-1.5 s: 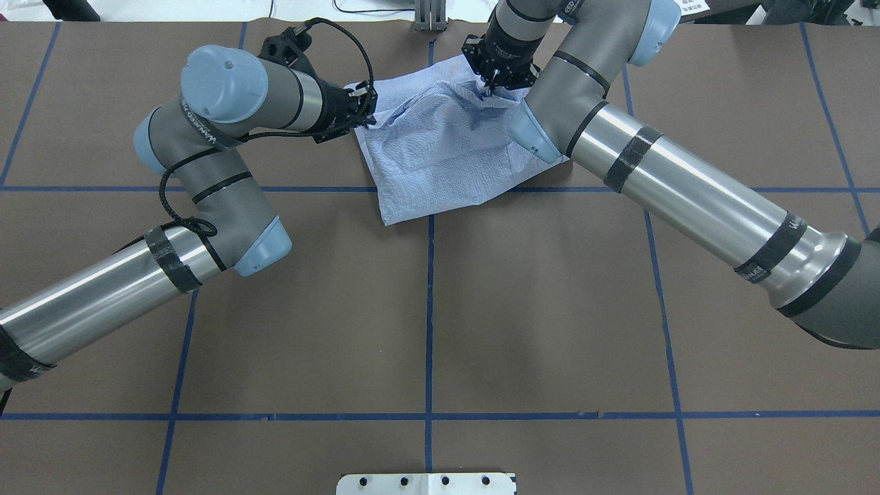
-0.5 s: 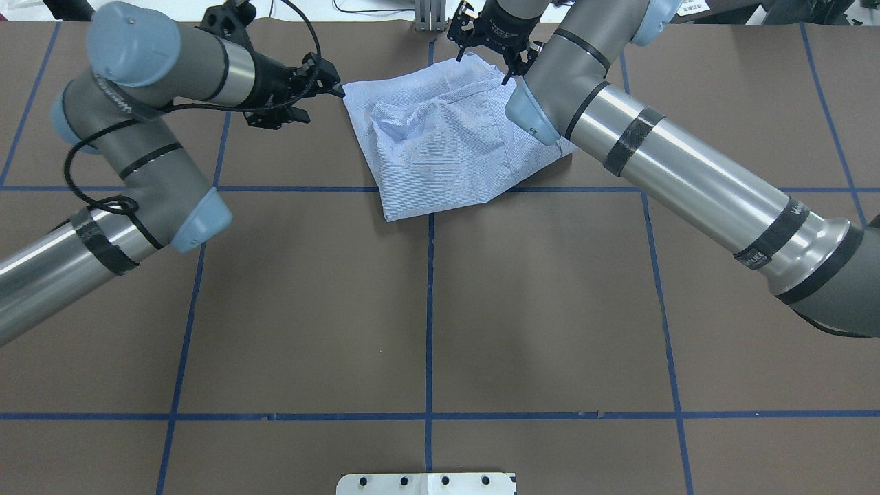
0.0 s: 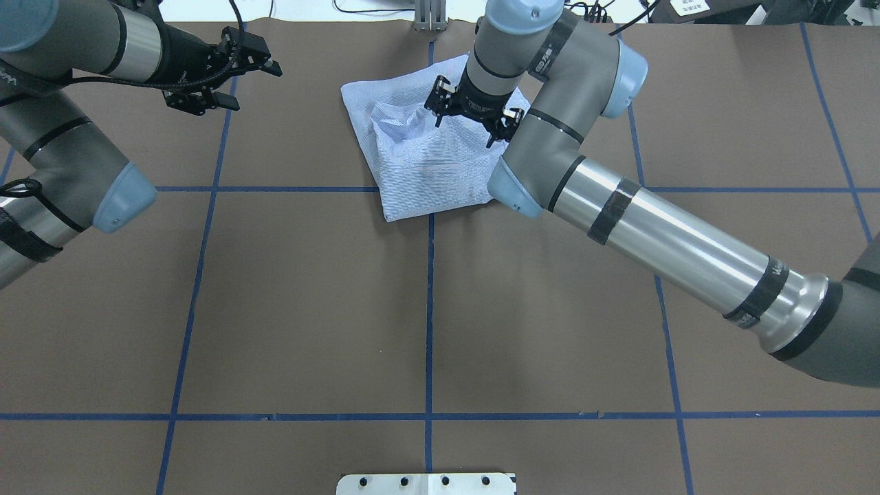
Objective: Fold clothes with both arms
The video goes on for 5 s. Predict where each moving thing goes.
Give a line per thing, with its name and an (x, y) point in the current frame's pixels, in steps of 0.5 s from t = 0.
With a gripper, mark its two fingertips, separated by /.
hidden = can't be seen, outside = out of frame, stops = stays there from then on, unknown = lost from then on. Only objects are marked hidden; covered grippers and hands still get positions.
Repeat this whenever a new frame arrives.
light blue striped shirt: (450, 138) (450, 136) (450, 135) (457, 131) (459, 129) (459, 129) (459, 129) (459, 129) (459, 129) (463, 134) (470, 156)
robot's right gripper: (441, 124)/(487, 142) (467, 161)/(512, 177) (508, 150)/(553, 162) (529, 135)/(574, 144) (528, 123)/(574, 130) (501, 104)/(548, 111) (520, 119)/(567, 125) (534, 123)/(581, 130) (552, 126)/(579, 130) (568, 148)/(569, 148) (555, 213)/(556, 214)

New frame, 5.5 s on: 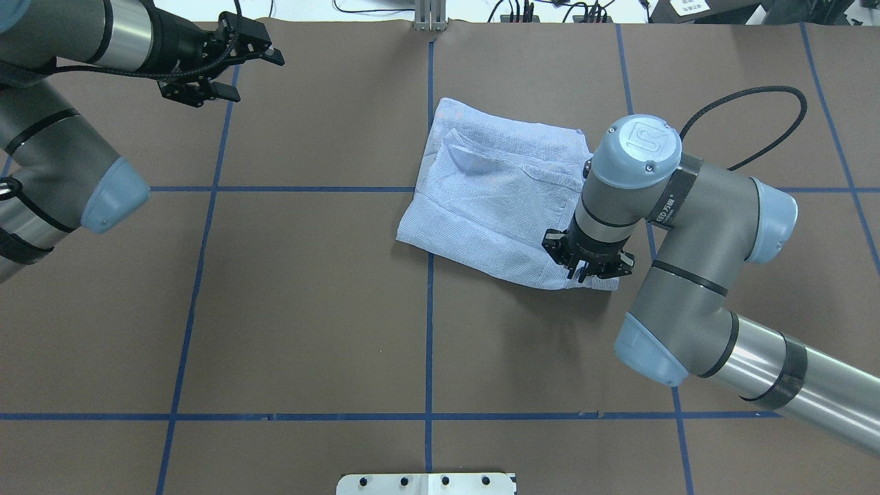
light blue striped shirt: (510, 199) (510, 199) (510, 199) (510, 199) (510, 199) (510, 199) (510, 198) (512, 193) (525, 172) (523, 164) (523, 162)
robot's right gripper: (571, 273)/(578, 275) (546, 236)/(588, 246) (550, 177)/(599, 169) (546, 157)/(588, 143) (545, 178)/(584, 165) (547, 188)/(575, 178) (557, 183)/(558, 182) (556, 152)/(556, 152) (557, 123)/(558, 123) (544, 111)/(556, 107) (534, 107)/(574, 94)

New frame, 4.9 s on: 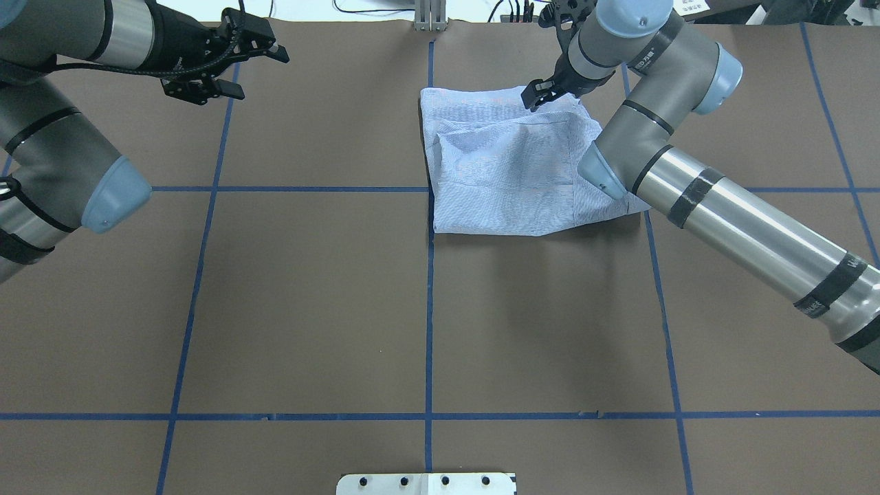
robot's left gripper: (244, 91)/(285, 58) (211, 103)/(252, 73) (96, 95)/(147, 96) outside/(1, 91) outside outside outside outside outside outside outside
robot's right gripper: (535, 108)/(572, 96) (565, 90)/(614, 80) (667, 100)/(722, 86) (789, 137)/(848, 119) (859, 167)/outside outside outside outside outside outside outside

